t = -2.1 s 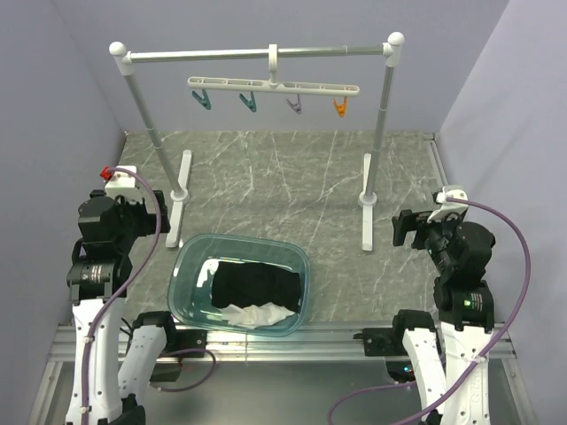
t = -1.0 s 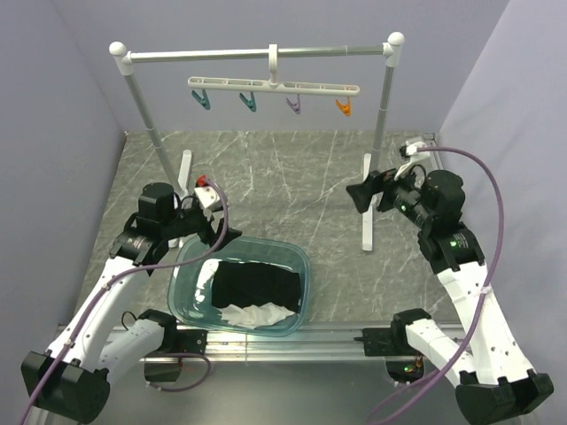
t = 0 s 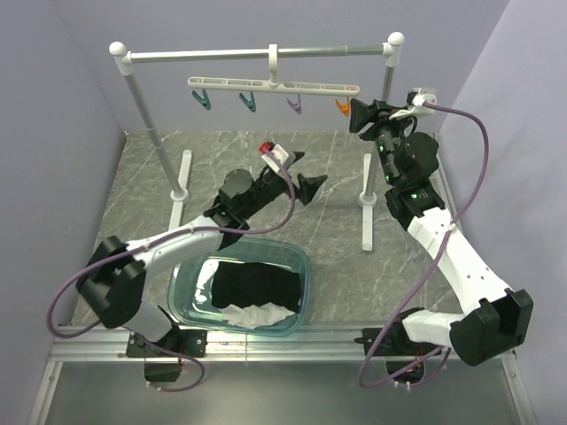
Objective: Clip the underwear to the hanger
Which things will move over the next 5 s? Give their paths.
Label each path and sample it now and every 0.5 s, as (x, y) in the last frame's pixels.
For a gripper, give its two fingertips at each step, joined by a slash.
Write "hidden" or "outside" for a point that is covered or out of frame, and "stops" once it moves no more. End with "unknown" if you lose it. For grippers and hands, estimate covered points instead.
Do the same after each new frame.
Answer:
robot's left gripper: (304, 153)/(325, 175) (320, 126)/(341, 142) (343, 121)/(362, 136) (348, 109)/(367, 122) (350, 110)/(366, 121) (351, 111)/(364, 120) (351, 102)/(359, 107) (351, 104)/(356, 107) (351, 109)/(356, 112) stops
robot's right gripper: (353, 99)/(373, 100) (351, 95)/(368, 96) (356, 101)/(380, 100) (357, 113)/(384, 110) (353, 116)/(380, 113) (353, 120)/(379, 117) (354, 120)/(379, 118) (351, 114)/(373, 112) (341, 110)/(363, 103) (339, 110)/(355, 104) (344, 105)/(349, 104)

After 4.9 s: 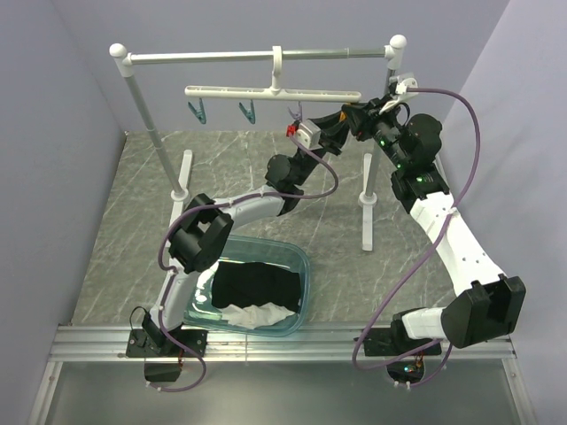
black underwear: (256, 285) (256, 285) (256, 285) (256, 285) (256, 286) (257, 286) (256, 280) (256, 272) (256, 279) stops
robot's left gripper: (351, 110)/(356, 114) (322, 139)/(339, 155) (256, 203)/(264, 215) (218, 247)/(225, 256) (214, 256)/(223, 266) (229, 267)/(229, 268) (235, 239)/(235, 239) (218, 232)/(218, 232) (208, 278)/(208, 278) (214, 270)/(210, 293) (272, 251)/(278, 271)

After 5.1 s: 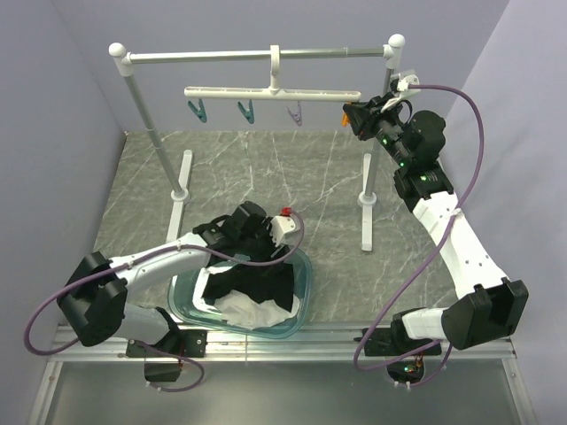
robot's left gripper: (274, 250)/(282, 268) (274, 259)/(286, 271) (269, 261)/(283, 269) (274, 266)/(280, 268) (286, 256)/(286, 256) (283, 287)/(283, 287) (278, 289)/(277, 310) (271, 271)/(267, 300) (268, 276)/(258, 303) (270, 288)/(257, 307) (269, 299)/(264, 304)

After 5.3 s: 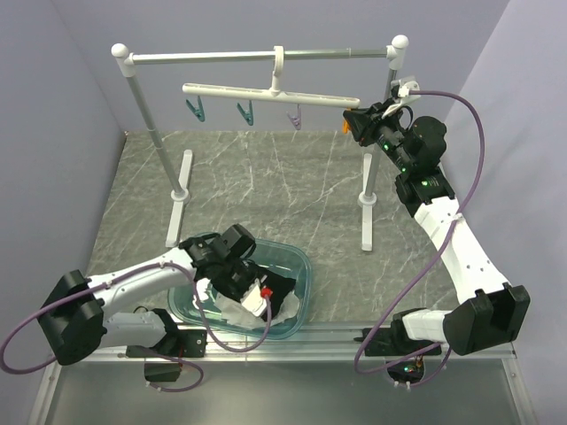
black underwear: (256, 286) (258, 282) (258, 285) (258, 285) (258, 285) (260, 287) (273, 279) stops
robot's left gripper: (268, 297)/(268, 297) (293, 268)/(293, 268) (283, 259)/(284, 276) (275, 271)/(273, 300) (285, 276)/(278, 306) (288, 290)/(288, 290) (316, 268)/(316, 268) (327, 286)/(325, 292) (320, 256)/(317, 281) (288, 272)/(287, 303) (297, 273)/(297, 293)

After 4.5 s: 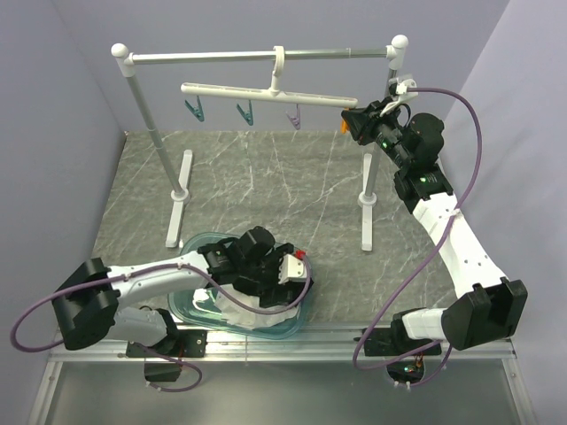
black underwear: (273, 282) (276, 280) (280, 278) (299, 248) (303, 228) (303, 215) (316, 185) (322, 181) (329, 186) (314, 210) (265, 242)
robot's left gripper: (289, 271)/(288, 303) (298, 274)/(297, 291) (296, 276)/(296, 276) (316, 228)/(316, 228) (323, 182)/(323, 182) (312, 177)/(312, 177) (324, 156)/(324, 156) (330, 163)/(330, 163) (339, 168)/(339, 168) (327, 158)/(327, 158) (280, 250)/(280, 250)

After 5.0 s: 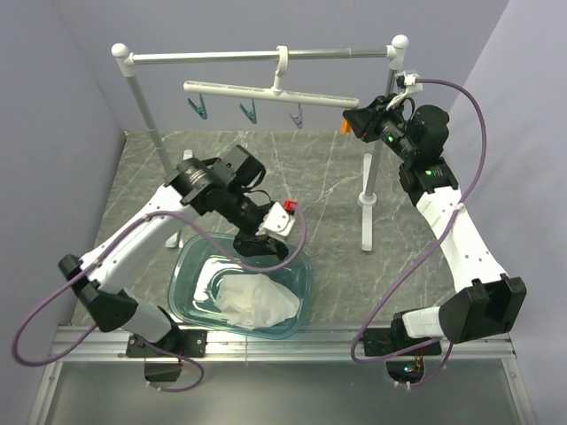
black underwear: (261, 244) (261, 280) (268, 262) (291, 225) (312, 199) (328, 185) (326, 183) (323, 181) (316, 175) (317, 182) (316, 176)
white clip hanger: (273, 93) (273, 93) (273, 93) (271, 93) (269, 93) (266, 94) (264, 94) stops
orange clip: (346, 125) (346, 125) (346, 125) (345, 125) (344, 126) (342, 126) (339, 127) (337, 129) stops
robot's left gripper: (279, 252)/(279, 252) (233, 307)/(233, 307) (267, 239)/(267, 239) (298, 185)/(298, 185) (318, 166)/(318, 166) (328, 157)/(328, 157) (326, 150)/(326, 150) (329, 147)/(329, 147) (329, 143)/(329, 143) (328, 150)/(328, 150) (329, 144)/(329, 144)
robot's right gripper: (346, 112)/(349, 111) (346, 112)/(349, 111) (346, 111)/(350, 111) (345, 112)/(348, 111) (343, 113)/(346, 112) (340, 112)/(343, 111) (338, 114)/(340, 113) (335, 116)/(338, 115) stops

